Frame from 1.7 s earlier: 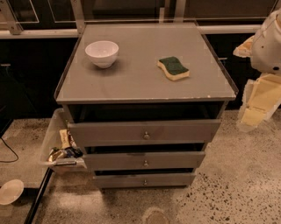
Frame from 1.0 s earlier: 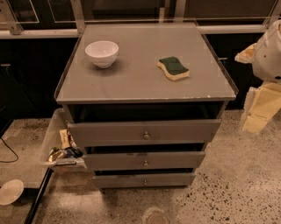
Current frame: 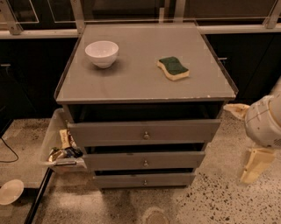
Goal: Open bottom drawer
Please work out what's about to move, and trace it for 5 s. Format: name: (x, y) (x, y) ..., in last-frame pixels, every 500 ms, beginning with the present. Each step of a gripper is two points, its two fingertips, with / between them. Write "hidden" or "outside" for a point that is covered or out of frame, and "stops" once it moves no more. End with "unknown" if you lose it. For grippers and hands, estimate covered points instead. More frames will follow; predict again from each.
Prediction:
robot gripper with yellow fingers: (225, 107)/(246, 182) (220, 117)/(240, 188) (216, 126)/(233, 193) (211, 136)/(228, 199) (207, 145)/(225, 205) (205, 155)/(222, 211) (204, 159)/(219, 214) (199, 162)/(215, 214) (187, 168)/(204, 216) (183, 167)/(199, 213) (179, 166)/(194, 210)

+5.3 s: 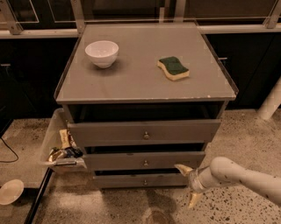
robot gripper with yellow fingers: (176, 165)/(190, 208) (171, 166)/(183, 206) (170, 167)/(180, 206) (169, 168)/(178, 207) (168, 169)/(176, 208) (167, 170)/(174, 207) (167, 169)/(173, 204) (168, 169)/(173, 203) (172, 169)/(173, 201) (174, 169)/(174, 199) (175, 169)/(174, 196)

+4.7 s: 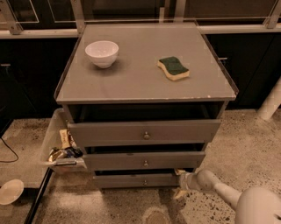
grey drawer with small knob: (144, 178) (144, 178) (144, 178) (144, 180) (144, 182) (145, 182) (144, 182) (144, 181) (144, 183) (145, 185) (145, 185)
robot gripper with yellow fingers: (175, 169)/(175, 198) (175, 169)/(174, 195) (175, 169)/(173, 192) (173, 171)/(171, 186) (172, 175)/(171, 188) (174, 176)/(173, 188) (174, 175)/(173, 187) (175, 173)/(173, 188) (176, 176)/(175, 191) (177, 181)/(176, 194) (177, 182)/(176, 195)

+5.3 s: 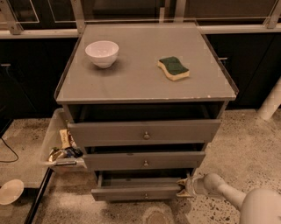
robot gripper with yellow fingers: (177, 182)/(176, 195) (178, 181)/(179, 198) (182, 178)/(185, 211) (186, 185)/(187, 209) (186, 188)/(187, 203) (185, 187)/(185, 202) (181, 182)/(181, 209) (170, 177)/(179, 216) (170, 177)/(179, 216) (176, 180)/(182, 218) (176, 182)/(181, 215)

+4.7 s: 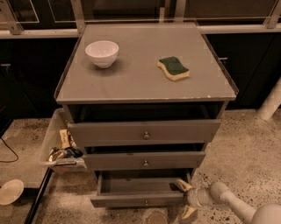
grey drawer with small knob: (145, 189) (145, 189) (145, 190) (145, 192) (145, 192) (145, 192) (145, 192) (145, 193) (145, 195) (145, 197) (145, 198)
robot gripper with yellow fingers: (177, 180)/(183, 218) (176, 183)/(180, 214) (176, 188)/(179, 211) (177, 193)/(178, 208) (178, 195)/(178, 208) (178, 195)/(178, 208) (177, 193)/(180, 215) (176, 194)/(181, 221) (176, 200)/(179, 220) (176, 205)/(179, 222) (176, 207)/(183, 222)

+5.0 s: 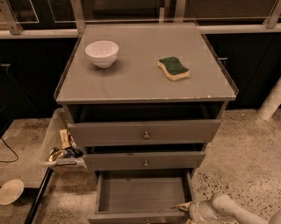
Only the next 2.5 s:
robot gripper with yellow fingers: (176, 207)/(183, 222) (176, 197)/(185, 222) (177, 192)/(189, 222) (179, 188)/(193, 222) (183, 185)/(198, 222) (192, 184)/(208, 222)

